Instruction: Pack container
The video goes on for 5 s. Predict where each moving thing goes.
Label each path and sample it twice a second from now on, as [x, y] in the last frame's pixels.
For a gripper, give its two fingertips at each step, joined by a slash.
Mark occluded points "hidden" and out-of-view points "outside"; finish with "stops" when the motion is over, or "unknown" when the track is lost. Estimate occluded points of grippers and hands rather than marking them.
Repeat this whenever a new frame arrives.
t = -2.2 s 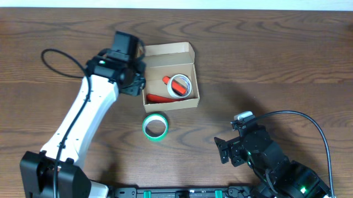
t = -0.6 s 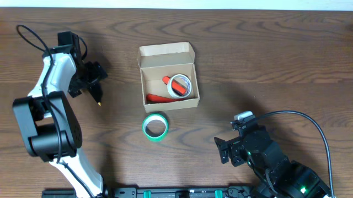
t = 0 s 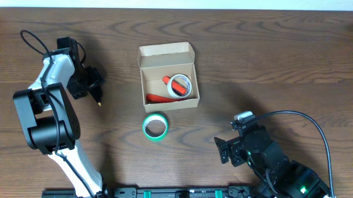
black correction tape dispenser: [95, 92] [94, 94] [96, 93] [95, 90] [100, 85] [108, 79] [128, 76] [147, 74] [157, 76] [158, 78] [157, 81]
robot's left gripper: [84, 94]/[100, 84] [88, 93]/[97, 87] [90, 92]/[98, 86] [88, 87]/[96, 81] [92, 81]/[100, 75] [101, 74]/[110, 69] [112, 66]/[122, 62] [141, 63]/[151, 60] [153, 67]/[163, 65] [151, 71]/[160, 67] [148, 73]/[157, 67]

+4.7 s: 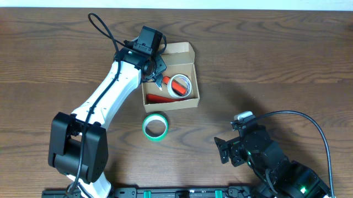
cardboard box: [169, 78] [169, 78] [169, 78] [169, 78] [162, 80] stops
black correction tape dispenser: [157, 79] [158, 83] [157, 85] [158, 89] [153, 90] stops
robot's left gripper: [148, 71]/[157, 66] [150, 76]/[158, 71] [147, 81]/[157, 74] [148, 82]/[159, 74] [133, 95]/[155, 78] [123, 115]/[145, 94] [133, 150]/[147, 126] [142, 151]/[153, 127] [147, 149]/[157, 128] [151, 143]/[153, 139] [156, 139]/[157, 138]

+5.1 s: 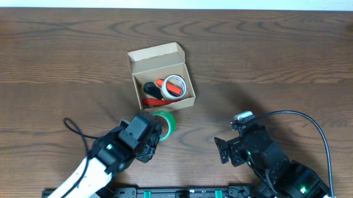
green tape roll: [162, 125] [162, 86] [154, 88] [151, 92] [150, 93] stops
robot's left gripper: [157, 138]/[157, 138] [154, 99]/[154, 99] [145, 97]/[145, 96] [146, 102]/[146, 101] [145, 109]/[150, 98] [144, 93]/[152, 80] [132, 81]/[154, 62] [130, 86]/[157, 73] [129, 89]/[156, 77] [110, 69]/[115, 66] [100, 62]/[100, 62]
robot's right gripper: [216, 139]/[244, 128] [216, 139]/[244, 128] [216, 139]/[244, 128] [216, 139]/[244, 128] [216, 139]/[244, 128] [216, 139]/[244, 128] [216, 139]/[244, 128] [216, 139]/[244, 128] [215, 130]/[244, 120] [227, 90]/[241, 90] [221, 74]/[221, 74]

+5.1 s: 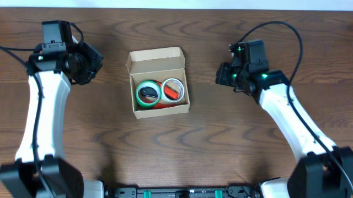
cardboard box: [159, 83] [159, 83] [159, 83] [159, 83] [159, 82] [158, 80] [157, 75] [157, 68] [155, 73] [154, 78] [153, 83]
black correction tape dispenser: [149, 92] [149, 92] [149, 92] [149, 92] [149, 92] [149, 92] [149, 89] [148, 85] stops
green tape roll: [148, 93] [148, 93] [148, 93] [148, 93] [148, 93] [148, 93] [147, 90] [146, 87] stops
red utility knife: [157, 105] [157, 105] [157, 105] [157, 105] [157, 105] [156, 104] [156, 101] [155, 98] stops
robot's left gripper: [100, 63]/[100, 63] [115, 75]/[115, 75] [121, 78]/[121, 78] [126, 73]/[126, 73] [131, 70]/[131, 69] [132, 67]/[132, 67] [132, 63]/[132, 63] [133, 49]/[133, 49] [134, 44]/[134, 44] [133, 42]/[134, 41] [130, 48]/[130, 47]
robot's right gripper: [218, 73]/[218, 73] [205, 75]/[205, 75] [196, 71]/[196, 71] [189, 71]/[189, 71] [184, 63]/[184, 63] [180, 62]/[180, 62] [178, 56]/[178, 56] [178, 50]/[178, 50] [178, 47]/[178, 47] [178, 40]/[178, 40] [173, 50]/[173, 50]

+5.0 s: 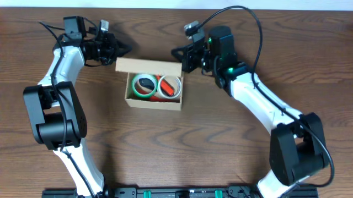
cardboard box: [153, 84] [150, 86] [147, 89] [143, 91] [149, 92] [155, 91] stops
robot's left gripper: [130, 48]/[130, 48] [116, 59]/[116, 59] [109, 69]/[110, 69] [107, 74]/[108, 74] [109, 76]/[109, 76] [109, 77]/[109, 77] [100, 59]/[108, 54] [95, 40]/[118, 24] [82, 36]/[118, 33] [90, 86]/[129, 88] [80, 141]/[115, 142]
robot's right gripper: [172, 52]/[172, 52] [158, 73]/[158, 73] [148, 85]/[148, 85] [145, 98]/[145, 98] [155, 104]/[155, 104] [162, 103]/[162, 103] [152, 93]/[166, 85] [166, 72]/[195, 56] [213, 89]/[245, 75] [234, 129]/[266, 113] [236, 136]/[267, 121]

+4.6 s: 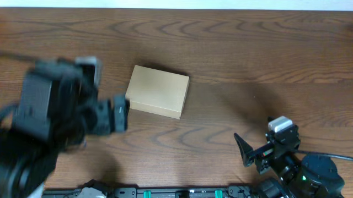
robot's left gripper: [88, 101]/[127, 103] [80, 146]/[115, 147] [80, 146]/[114, 147] [77, 147]/[111, 148] [65, 137]/[99, 131] [75, 138]/[105, 131] [77, 140]/[105, 132] [79, 146]/[107, 139] stops
robot's right gripper: [236, 134]/[267, 118] [236, 136]/[267, 121] [236, 139]/[266, 124] [238, 150]/[267, 136] [238, 151]/[267, 136] [238, 151]/[267, 136] [238, 151]/[267, 136] [238, 151]/[267, 136] [240, 145]/[270, 132] [247, 131]/[278, 129] [244, 134]/[272, 134]

